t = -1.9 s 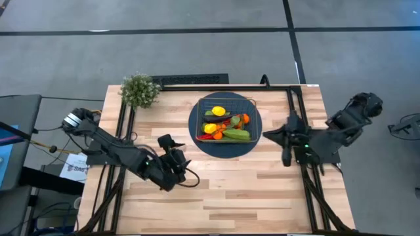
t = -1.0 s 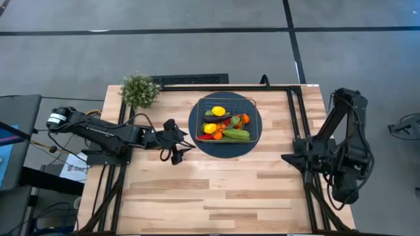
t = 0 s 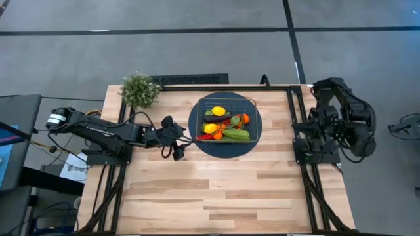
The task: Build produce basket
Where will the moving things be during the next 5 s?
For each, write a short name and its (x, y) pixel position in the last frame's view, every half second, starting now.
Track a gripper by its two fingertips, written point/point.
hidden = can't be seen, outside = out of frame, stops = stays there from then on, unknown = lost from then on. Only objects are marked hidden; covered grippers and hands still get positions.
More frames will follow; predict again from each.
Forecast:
robot's left gripper: (187, 130)/(191, 143) (185, 134)/(188, 147) (188, 146)/(187, 159) (189, 144)/(187, 158) (188, 138)/(186, 153) (177, 139)/(175, 154) (171, 137)/(169, 152) (171, 137)/(170, 152) (171, 138)/(170, 153) (169, 135)/(167, 150) (166, 136)/(164, 151)
robot's right gripper: (294, 126)/(294, 126) (301, 134)/(301, 133) (306, 165)/(304, 164) (287, 175)/(285, 173) (278, 153)/(277, 151) (276, 149)/(275, 146) (276, 148)/(275, 145) (271, 142)/(271, 140) stops

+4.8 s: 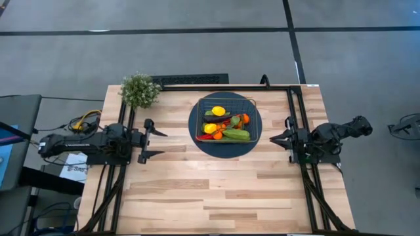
robot's left gripper: (168, 137)/(165, 152) (166, 134)/(164, 149) (166, 134)/(164, 148) (165, 133)/(164, 147) (165, 131)/(164, 144) (165, 130)/(164, 143) (165, 130)/(164, 143) (165, 136)/(165, 137) stops
robot's right gripper: (269, 140)/(269, 138) (269, 140)/(269, 138) (269, 139)/(269, 137) (268, 137)/(268, 135) (268, 133)/(268, 132) (269, 130)/(269, 130) (269, 129)/(269, 129) (268, 138)/(268, 138) (262, 150)/(262, 150) (269, 139)/(269, 138) (264, 144)/(264, 144)

